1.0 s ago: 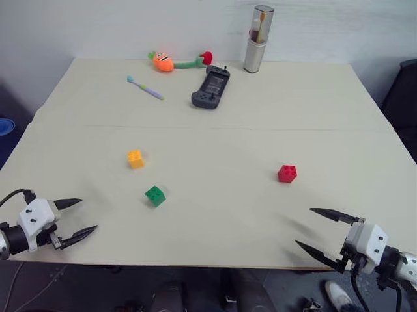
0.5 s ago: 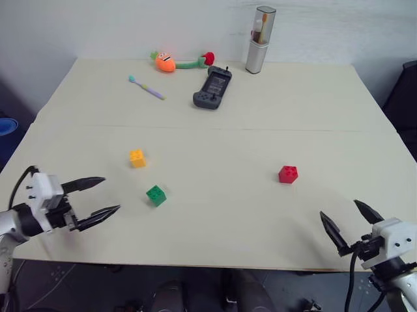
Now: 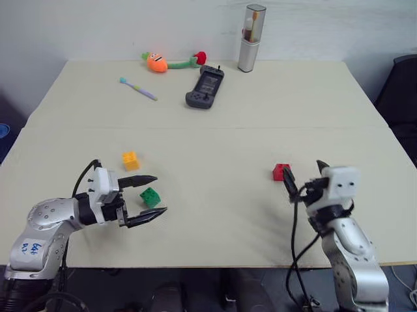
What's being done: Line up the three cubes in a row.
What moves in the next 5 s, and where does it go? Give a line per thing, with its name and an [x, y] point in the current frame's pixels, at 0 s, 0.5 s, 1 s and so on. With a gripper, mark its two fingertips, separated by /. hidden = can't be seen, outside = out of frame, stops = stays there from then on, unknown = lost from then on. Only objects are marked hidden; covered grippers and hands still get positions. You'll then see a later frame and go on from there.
red cube brick: [281, 172] [283, 171] [259, 205] [250, 193] [246, 193] [251, 194] [250, 193] [255, 194] stops
green cube brick: [150, 198] [149, 198] [150, 197] [149, 197] [149, 199] [156, 196] [153, 196] [178, 191] [223, 195] [222, 194] [216, 192]
yellow cube brick: [130, 161] [129, 161] [130, 161] [129, 161] [129, 161] [137, 158] [134, 159] [140, 157] stops
left gripper: [158, 178]/[167, 208] [164, 179]/[173, 210] [162, 177]/[171, 209] [149, 175]/[159, 206] [125, 175]/[139, 203] [79, 205]/[100, 222] [145, 185]/[163, 201] [177, 187]/[184, 199] [224, 189]/[226, 203] [223, 189]/[225, 203] [216, 186]/[217, 203]
right gripper: [317, 160]/[285, 166] [293, 166]/[276, 169] [255, 196]/[251, 212] [249, 180]/[249, 201] [251, 173]/[254, 207] [266, 183]/[263, 221] [257, 176]/[255, 216] [268, 183]/[267, 222] [281, 194]/[276, 235] [285, 196]/[280, 235] [285, 195]/[280, 234]

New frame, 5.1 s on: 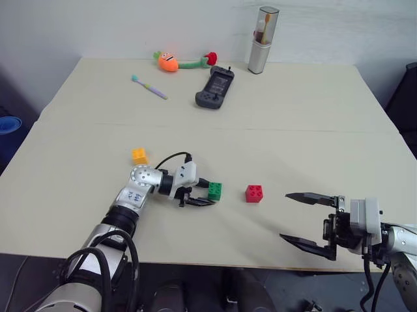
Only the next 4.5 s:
yellow cube brick: [139, 157] [136, 158] [138, 157] [142, 156] [141, 156] [143, 155] [155, 161] [172, 178] [171, 186] [167, 187]
left gripper: [215, 186]/[216, 203] [177, 189]/[180, 216] [128, 180]/[148, 193] [104, 167]/[131, 168] [128, 151]/[149, 151] [135, 150]/[151, 150] [152, 155]/[163, 161] [179, 170]/[179, 186] [179, 179]/[178, 194] [152, 168]/[150, 195]
right gripper: [285, 195]/[280, 234] [281, 193]/[275, 231] [276, 180]/[266, 216] [270, 177]/[261, 211] [274, 170]/[263, 203] [275, 166]/[263, 199] [279, 169]/[266, 202] [285, 174]/[273, 208] [285, 177]/[272, 211] [288, 176]/[278, 212]

